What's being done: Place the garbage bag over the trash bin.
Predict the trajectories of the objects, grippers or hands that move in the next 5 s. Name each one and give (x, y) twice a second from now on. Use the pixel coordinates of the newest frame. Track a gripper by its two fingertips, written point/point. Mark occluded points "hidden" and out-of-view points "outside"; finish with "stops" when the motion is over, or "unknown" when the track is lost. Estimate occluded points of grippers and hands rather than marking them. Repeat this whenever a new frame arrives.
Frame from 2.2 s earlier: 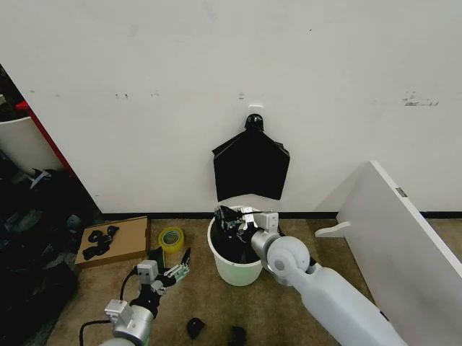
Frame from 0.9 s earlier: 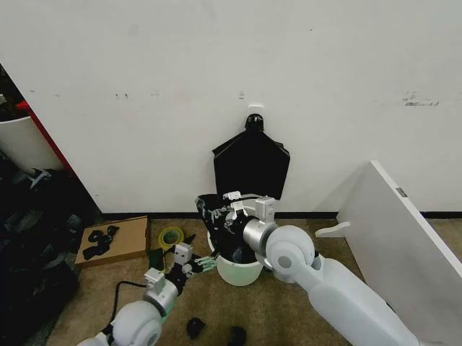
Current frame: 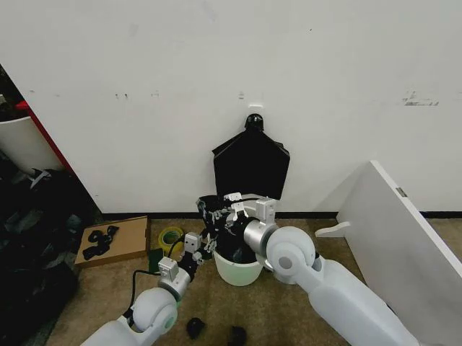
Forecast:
black garbage bag: (229, 230) (226, 229) (219, 232) (214, 235) (213, 235) (215, 235) (215, 235) (218, 234) stops
robot's left gripper: (211, 225)/(219, 227) (206, 225)/(207, 225) (201, 233)/(201, 233) (190, 245)/(190, 245) (191, 244)/(191, 244) (193, 243)/(193, 243) (193, 241)/(193, 241) (186, 241)/(188, 240) (169, 239)/(187, 240) (187, 232)/(212, 238) (199, 232)/(223, 235)
robot's right gripper: (207, 208)/(207, 208) (207, 203)/(205, 204) (231, 201)/(215, 208) (250, 217)/(227, 231) (241, 217)/(229, 231) (234, 226)/(231, 230) (230, 217)/(230, 217) (237, 210)/(237, 210) stops

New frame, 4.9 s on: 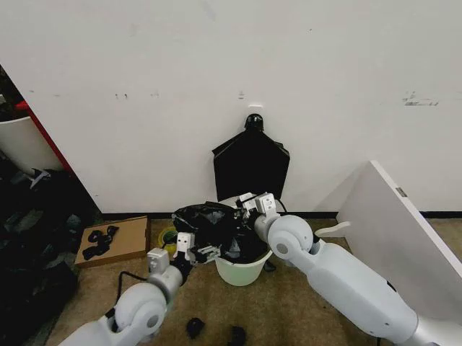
black garbage bag: (221, 232) (222, 233) (224, 233) (229, 233) (233, 232) (227, 231) (219, 230) (218, 234) (218, 237) (224, 241) (227, 244)
white trash bin: (241, 246) (241, 246) (241, 246) (241, 246) (242, 246) (236, 249) (220, 253) (217, 258) (219, 259) (224, 266) (227, 270)
robot's left gripper: (197, 234)/(221, 237) (200, 227)/(224, 226) (199, 232)/(223, 229) (207, 236)/(228, 232) (214, 236)/(223, 234) (205, 231)/(206, 231) (189, 235)/(189, 235) (183, 233)/(183, 233) (185, 245)/(186, 245) (192, 245)/(192, 245) (195, 244)/(195, 244)
robot's right gripper: (233, 210)/(233, 210) (235, 210)/(235, 210) (236, 211)/(236, 211) (236, 210)/(236, 210) (236, 210)/(236, 210) (244, 203)/(244, 203) (258, 198)/(258, 198) (264, 211)/(263, 211) (275, 201)/(261, 203) (249, 229)/(227, 244) (239, 238)/(220, 251)

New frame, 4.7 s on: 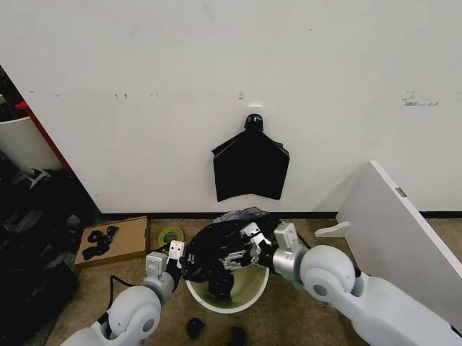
black garbage bag: (227, 244) (227, 244) (226, 241) (218, 239) (209, 236) (204, 233) (202, 230) (201, 229) (208, 238) (215, 247) (220, 254)
white trash bin: (227, 270) (226, 270) (224, 262) (222, 251) (215, 236) (210, 229) (206, 226) (203, 226) (210, 233) (216, 240) (221, 246)
robot's left gripper: (195, 246)/(196, 246) (195, 244)/(195, 244) (194, 243)/(194, 243) (192, 240)/(192, 240) (182, 229)/(182, 229) (183, 230)/(183, 230) (178, 232)/(179, 232) (168, 224)/(168, 224) (181, 235)/(181, 235) (187, 240)/(187, 240) (189, 241)/(189, 241)
robot's right gripper: (238, 236)/(216, 252) (240, 244)/(227, 253) (237, 254)/(235, 255) (223, 275)/(222, 275) (231, 280)/(231, 280) (239, 278)/(239, 278) (251, 262)/(249, 266) (251, 253)/(240, 273) (243, 226)/(220, 250) (238, 222)/(219, 239) (232, 227)/(224, 234)

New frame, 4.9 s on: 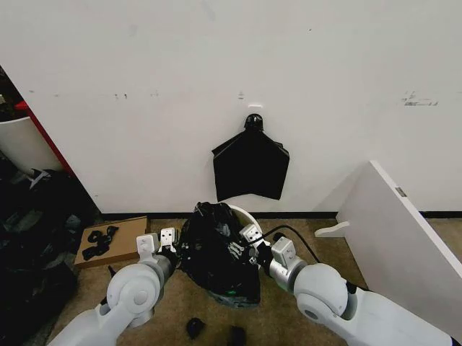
black garbage bag: (220, 254) (219, 253) (219, 250) (221, 247) (217, 238) (209, 226) (203, 226) (205, 227) (206, 228) (208, 230) (211, 231)
white trash bin: (222, 246) (220, 248) (219, 249) (219, 247) (216, 240) (209, 228) (205, 228) (206, 229) (207, 231) stops
robot's left gripper: (189, 240)/(189, 240) (188, 241)/(189, 241) (186, 239)/(187, 239) (184, 226)/(184, 226) (180, 221)/(180, 221) (175, 223)/(175, 223) (168, 226)/(168, 226) (172, 228)/(172, 228) stops
robot's right gripper: (233, 226)/(223, 235) (230, 229)/(230, 229) (256, 207)/(256, 207) (267, 218)/(267, 218) (259, 225)/(259, 225) (275, 216)/(263, 222) (278, 231)/(260, 233) (259, 229)/(244, 230) (252, 231)/(247, 232) (251, 232)/(251, 232) (258, 242)/(258, 242)

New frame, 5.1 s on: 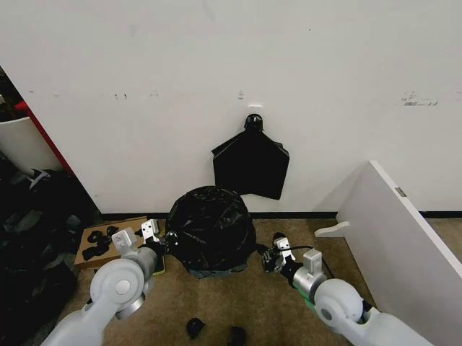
black garbage bag: (212, 231) (211, 229) (206, 221) (239, 232) (246, 235) (253, 240) (249, 240) (251, 242) (247, 239) (242, 241) (238, 242)
white trash bin: (211, 231) (210, 231) (208, 224) (239, 235) (246, 237) (251, 241) (249, 242) (250, 244) (246, 241) (241, 244) (237, 248)
robot's left gripper: (177, 229)/(177, 229) (176, 229)/(176, 229) (172, 218)/(172, 218) (206, 221)/(206, 221) (212, 224)/(213, 223) (216, 227)/(217, 227) (212, 226)/(213, 226) (216, 230)/(217, 230) (214, 229)/(215, 229) (210, 241)/(210, 241) (204, 238)/(211, 235)
robot's right gripper: (256, 244)/(255, 244) (275, 242)/(269, 245) (269, 225)/(258, 227) (248, 231)/(248, 231) (244, 233)/(244, 234) (247, 231)/(247, 231) (252, 232)/(252, 232) (240, 228)/(240, 229) (239, 229)/(239, 229) (265, 202)/(250, 206) (302, 205)/(271, 207)

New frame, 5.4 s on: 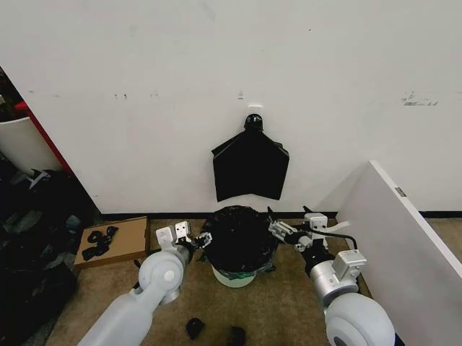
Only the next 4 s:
robot's left gripper: (193, 237)/(210, 231) (179, 226)/(208, 229) (155, 233)/(191, 239) (154, 236)/(191, 242) (153, 235)/(190, 239) (165, 234)/(201, 239) (166, 233)/(203, 239) (168, 234)/(205, 241) (162, 231)/(200, 238)
robot's right gripper: (303, 206)/(272, 208) (329, 213)/(296, 214) (350, 237)/(314, 236) (342, 240)/(304, 241) (335, 244)/(298, 244) (336, 245)/(299, 244) (337, 243)/(299, 243) (342, 243)/(302, 242) (342, 243)/(303, 242)

